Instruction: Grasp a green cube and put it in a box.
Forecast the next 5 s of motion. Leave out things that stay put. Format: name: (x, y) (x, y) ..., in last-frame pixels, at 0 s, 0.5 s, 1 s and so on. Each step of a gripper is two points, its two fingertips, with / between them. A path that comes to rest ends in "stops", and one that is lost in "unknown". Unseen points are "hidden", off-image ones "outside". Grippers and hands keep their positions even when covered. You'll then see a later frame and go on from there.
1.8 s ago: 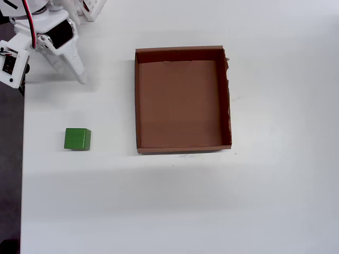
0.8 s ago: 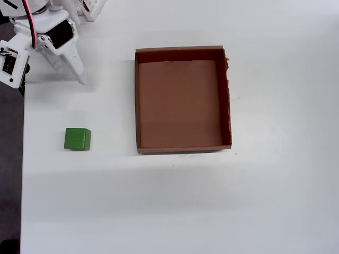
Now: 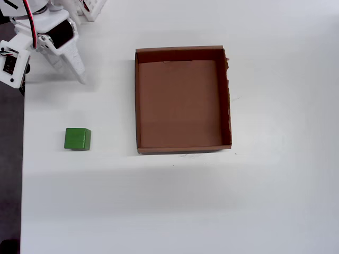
gripper: (58, 52)/(66, 57) (55, 59)/(62, 65) (52, 79)/(61, 84) (50, 90)/(60, 95) (56, 95)/(66, 100) (62, 107)/(72, 111) (63, 119)/(73, 123) (62, 118)/(73, 121) (58, 117)/(69, 119) (61, 128)/(72, 130) (64, 131)/(74, 132)

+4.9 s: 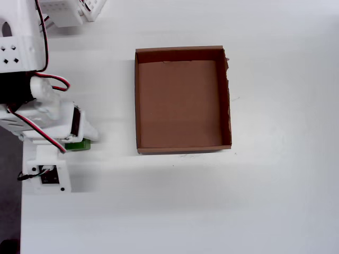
gripper: (64, 129)/(74, 130) (64, 133)/(70, 133) (64, 132)/(67, 133) (63, 132)/(65, 132) (66, 123)/(66, 123) (65, 124)/(68, 125) (62, 127)/(74, 129) (63, 131)/(74, 133) (64, 132)/(73, 134) (67, 125)/(72, 126) (68, 125)/(68, 125)

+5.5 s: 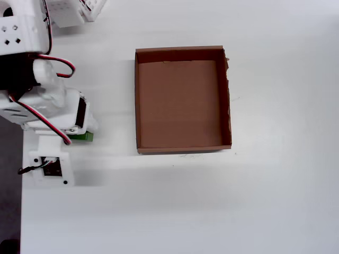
green cube: (81, 130) (110, 117) (150, 101) (168, 99) (180, 98) stops
gripper: (68, 119)/(68, 119) (91, 104)/(91, 104) (127, 89)/(127, 89) (148, 93)/(149, 93) (159, 92)/(159, 92) (160, 92)/(160, 92) (161, 93)/(161, 93) (159, 92)/(164, 92) (66, 92)/(71, 95) (53, 59)/(57, 62) (57, 58)/(60, 61)

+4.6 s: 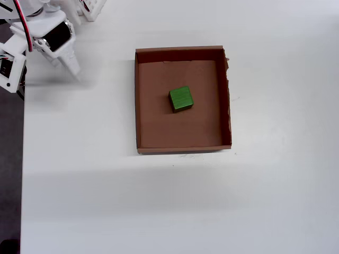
gripper: (55, 59)/(59, 62) (57, 55)/(60, 58) (57, 52)/(60, 55) stops

